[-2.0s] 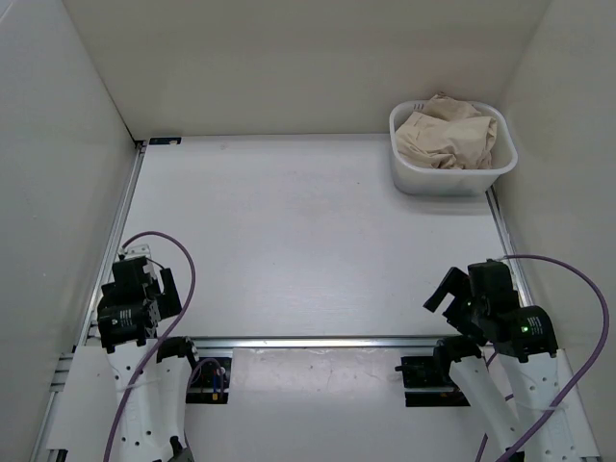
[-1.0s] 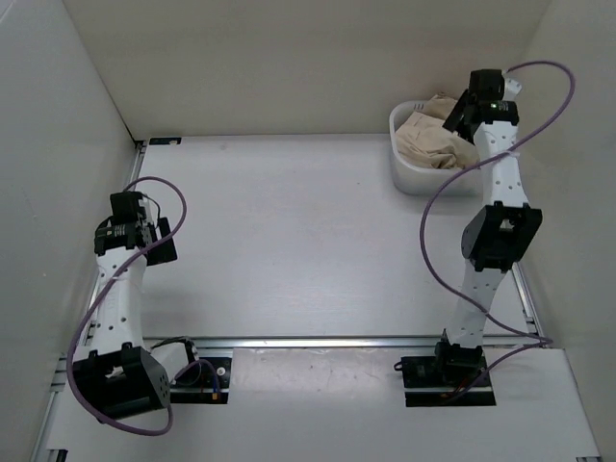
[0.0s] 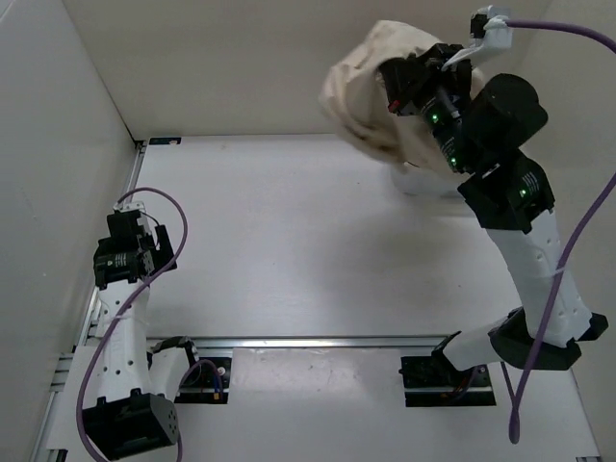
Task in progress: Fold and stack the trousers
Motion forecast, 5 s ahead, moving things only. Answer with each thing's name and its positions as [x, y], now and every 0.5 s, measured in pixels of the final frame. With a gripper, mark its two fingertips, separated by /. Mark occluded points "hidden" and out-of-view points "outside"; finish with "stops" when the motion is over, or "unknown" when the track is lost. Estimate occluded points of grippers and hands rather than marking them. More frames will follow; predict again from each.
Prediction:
beige trousers: [397, 98] [298, 212] [275, 254] [277, 257] [286, 256] [305, 254] [308, 253] [310, 248] [308, 217] [324, 231] [315, 257]
robot's left gripper: [128, 272]/[164, 263] [122, 262]/[158, 252] [126, 275]/[162, 267] [142, 299]/[176, 292] [142, 299]/[176, 292] [166, 279]/[199, 276] [191, 312]/[222, 318] [213, 322]/[213, 322] [154, 226]/[154, 226] [126, 265]/[141, 261] [123, 305]/[156, 298]
robot's right gripper: [385, 57]/[385, 57] [277, 130]/[277, 130] [307, 204]/[335, 200] [252, 262]/[278, 251] [292, 242]/[292, 242] [440, 216]/[477, 226] [368, 276]/[394, 296] [364, 272]/[382, 295] [404, 218]/[404, 218] [452, 244]/[452, 244] [457, 267]/[457, 267]

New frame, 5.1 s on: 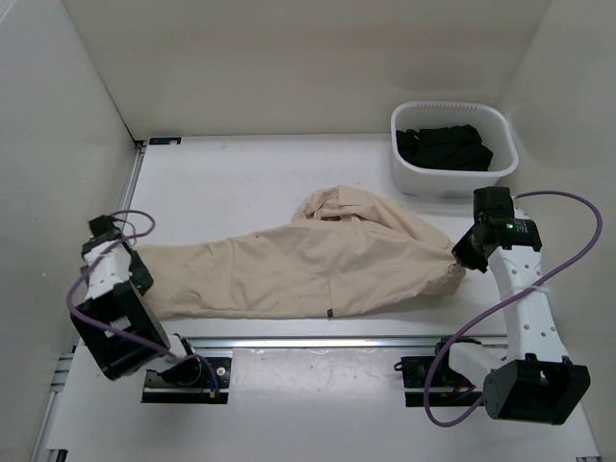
beige trousers: [313, 264] [316, 267] [320, 269] [320, 271] [319, 274] [317, 287] [322, 290] [322, 290] [321, 289] [314, 282] [309, 275]
robot's left gripper: [109, 309]/[140, 295] [105, 320]/[132, 304] [87, 274]/[118, 257] [113, 288]/[144, 275] [118, 280]/[150, 268] [143, 239]/[176, 237] [276, 184]/[303, 196] [327, 209]/[349, 222] [347, 248]/[347, 248] [217, 182]/[217, 182] [156, 209]/[156, 209]
robot's right gripper: [462, 262]/[462, 262] [463, 267]/[491, 292] [354, 177]/[389, 177] [318, 207]/[343, 208] [323, 203]/[323, 203] [381, 303]/[411, 314] [422, 236]/[456, 254] [428, 232]/[454, 252] [431, 245]/[438, 252] [451, 265]/[451, 265] [458, 253]/[458, 253]

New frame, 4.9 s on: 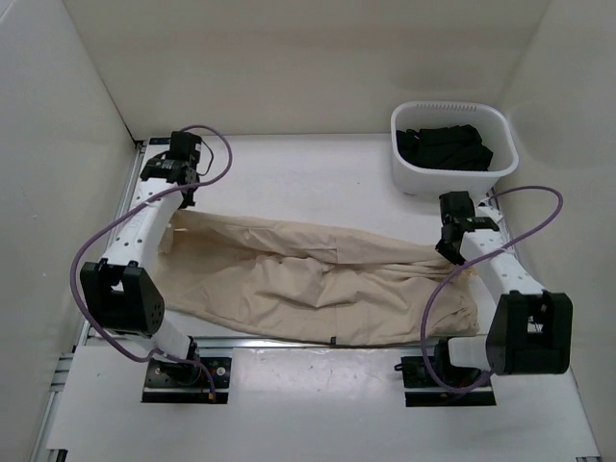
beige trousers: [310, 280] [305, 264] [294, 263] [284, 267] [280, 271] [287, 277] [298, 283] [298, 285] [298, 290] [303, 275] [305, 277]
robot's left gripper: [170, 205]/[170, 205] [164, 171]/[169, 171] [127, 187]/[156, 186] [104, 259]/[136, 248] [107, 218]/[140, 210] [109, 239]/[142, 232] [114, 263]/[144, 249] [146, 274]/[154, 269] [129, 258]/[129, 257] [131, 190]/[131, 190] [155, 201]/[156, 201]
robot's right gripper: [454, 258]/[454, 258] [451, 231]/[451, 231] [449, 211]/[477, 227] [428, 285]/[454, 303] [418, 257]/[439, 275] [463, 295]/[466, 302] [450, 241]/[472, 262] [409, 224]/[428, 239] [426, 238]/[426, 238] [442, 223]/[442, 223] [440, 223]/[440, 223]

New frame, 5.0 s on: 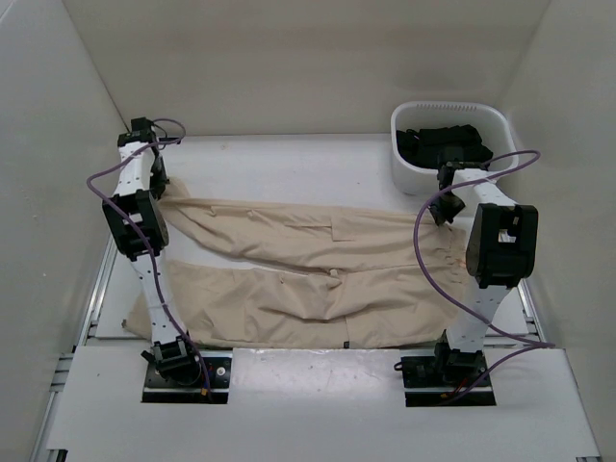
robot's left gripper: [156, 197]/[157, 197] [128, 228]/[129, 228] [134, 199]/[141, 198] [114, 200]/[144, 192] [127, 236]/[156, 229] [106, 228]/[138, 217] [153, 326]/[177, 315] [120, 339]/[147, 321] [101, 344]/[127, 319] [100, 335]/[125, 309] [103, 252]/[132, 234]
robot's right gripper: [441, 223]/[441, 223] [451, 226]/[451, 226] [441, 225]/[441, 225] [442, 219]/[452, 227] [445, 217]/[464, 235] [452, 240]/[476, 261] [447, 303]/[469, 328] [439, 303]/[457, 327] [444, 305]/[463, 329] [455, 316]/[455, 316] [478, 255]/[495, 281]

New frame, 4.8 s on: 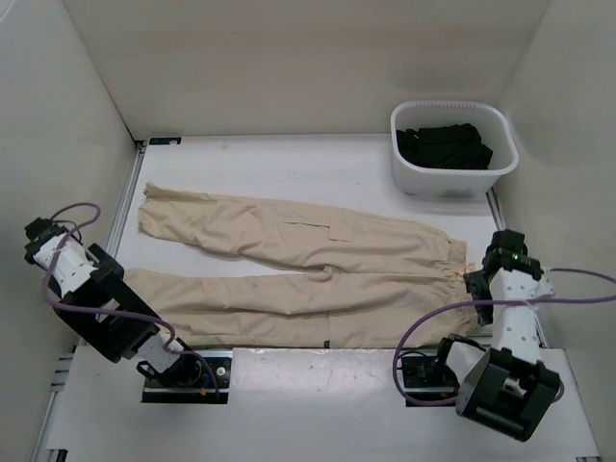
beige trousers: [299, 276] [298, 276] [296, 277] [294, 279] [294, 279] [294, 281] [297, 280] [300, 290] [300, 295] [300, 299] [300, 305]
robot's left gripper: [93, 307]/[120, 283] [136, 238]/[163, 227] [137, 251]/[148, 248] [108, 224]/[138, 216] [138, 209]/[164, 201] [159, 211]/[162, 210] [125, 177]/[128, 177] [127, 266]/[131, 264] [97, 205]/[101, 203] [106, 286]/[109, 284] [89, 282]/[92, 279]
robot's right gripper: [471, 294]/[482, 321] [464, 229]/[482, 250] [447, 246]/[454, 253] [452, 223]/[466, 236] [435, 229]/[451, 246] [444, 241]/[444, 241] [462, 223]/[462, 223] [466, 289]/[466, 289] [479, 244]/[479, 244] [467, 312]/[467, 312] [483, 305]/[483, 305]

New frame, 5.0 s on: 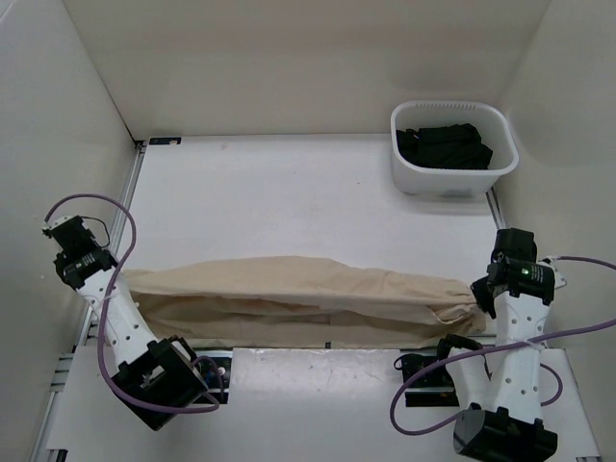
beige trousers: [300, 305] [299, 306] [298, 306] [301, 301] [306, 292] [308, 288] [306, 287] [305, 287] [308, 277] [311, 263] [312, 259]
robot's left gripper: [89, 281]/[92, 279] [77, 320]/[101, 302] [117, 296]/[138, 288] [137, 276]/[149, 273] [121, 273]/[145, 263] [133, 303]/[146, 297] [124, 279]/[127, 278] [112, 260]/[130, 253] [156, 308]/[157, 308] [158, 272]/[159, 271] [158, 277]/[160, 276]
robot's right gripper: [483, 305]/[483, 305] [474, 304]/[492, 333] [432, 290]/[438, 295] [436, 302]/[438, 304] [440, 266]/[442, 269] [442, 264]/[445, 268] [441, 278]/[445, 281] [417, 241]/[436, 250] [377, 264]/[377, 264] [377, 231]/[402, 247] [455, 245]/[473, 272]

